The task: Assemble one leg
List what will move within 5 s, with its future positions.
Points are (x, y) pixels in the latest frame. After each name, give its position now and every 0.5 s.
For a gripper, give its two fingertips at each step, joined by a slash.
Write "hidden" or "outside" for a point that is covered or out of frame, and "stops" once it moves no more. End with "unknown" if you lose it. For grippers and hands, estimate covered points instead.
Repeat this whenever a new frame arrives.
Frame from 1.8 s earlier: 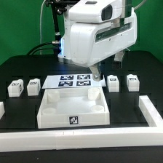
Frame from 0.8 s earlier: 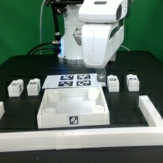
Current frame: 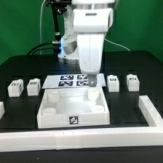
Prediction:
white square tabletop: (73, 107) (73, 107) (73, 107) (73, 107) (73, 107) (76, 109) (79, 110) (86, 112) (100, 114) (114, 116) (114, 116)
robot gripper: (92, 87)/(91, 73) (85, 93)/(78, 80) (82, 96)/(76, 83) (78, 99)/(75, 85) (74, 101)/(73, 88) (76, 100)/(75, 90) (77, 98)/(76, 92) (83, 97)/(82, 94) (96, 99)/(95, 96) (109, 101)/(108, 98) (108, 106)/(107, 95)

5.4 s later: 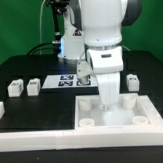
white table leg with tags: (133, 83) (133, 83) (133, 83) (133, 83) (133, 83) (133, 83) (133, 83) (133, 83) (136, 82) (137, 82) (136, 77)
robot gripper: (107, 110)/(106, 92) (108, 91)/(106, 76) (124, 73)/(143, 64) (126, 74)/(150, 67) (127, 74)/(157, 71) (126, 76)/(155, 74) (126, 78)/(155, 77) (127, 83)/(154, 81) (131, 85)/(147, 83) (133, 85)/(144, 84) (131, 79)/(143, 77)

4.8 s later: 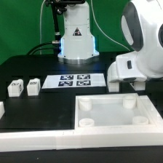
white table leg with tags: (138, 82) (134, 69) (131, 54) (132, 50) (127, 43) (133, 56) (140, 67) (142, 71) (141, 81) (141, 91) (140, 101)
robot gripper: (133, 85)/(144, 84) (128, 70)/(142, 68) (124, 52)/(140, 50) (124, 47)/(141, 44) (116, 37)/(137, 33) (122, 51)/(143, 45) (128, 62)/(150, 56) (130, 67)/(153, 60) (130, 76)/(152, 70) (129, 86)/(151, 80) (129, 96)/(150, 90)

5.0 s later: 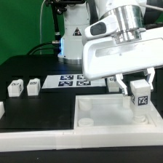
white table leg with tags: (140, 101) (141, 104) (141, 105) (141, 106) (141, 106) (141, 106) (141, 106) (140, 106) (138, 105) (137, 104) (141, 103)
robot gripper: (129, 96)/(150, 90) (129, 98)/(151, 94) (124, 100)/(156, 93) (121, 100)/(158, 91) (119, 95)/(157, 87) (119, 96)/(157, 88) (124, 100)/(160, 91) (127, 101)/(155, 94) (127, 97)/(148, 97) (126, 94)/(140, 100) (134, 92)/(145, 100)

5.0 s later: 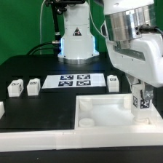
robot gripper: (134, 92)/(145, 100) (130, 91)/(153, 101) (126, 94)/(160, 97) (130, 96)/(161, 94) (130, 96)/(152, 97) (133, 95)/(148, 101) (133, 92)/(149, 104) (127, 95)/(161, 99) (124, 99)/(162, 94) (130, 96)/(154, 97) (134, 93)/(145, 101)

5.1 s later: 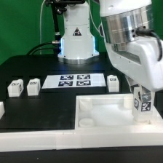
robot gripper: (134, 92)/(144, 102) (133, 91)/(146, 104) (128, 96)/(155, 100) (124, 99)/(161, 97) (129, 97)/(153, 101) (134, 94)/(147, 104) (135, 93)/(150, 106) (129, 95)/(160, 103) (125, 100)/(162, 99) (130, 100)/(151, 102) (135, 96)/(147, 105)

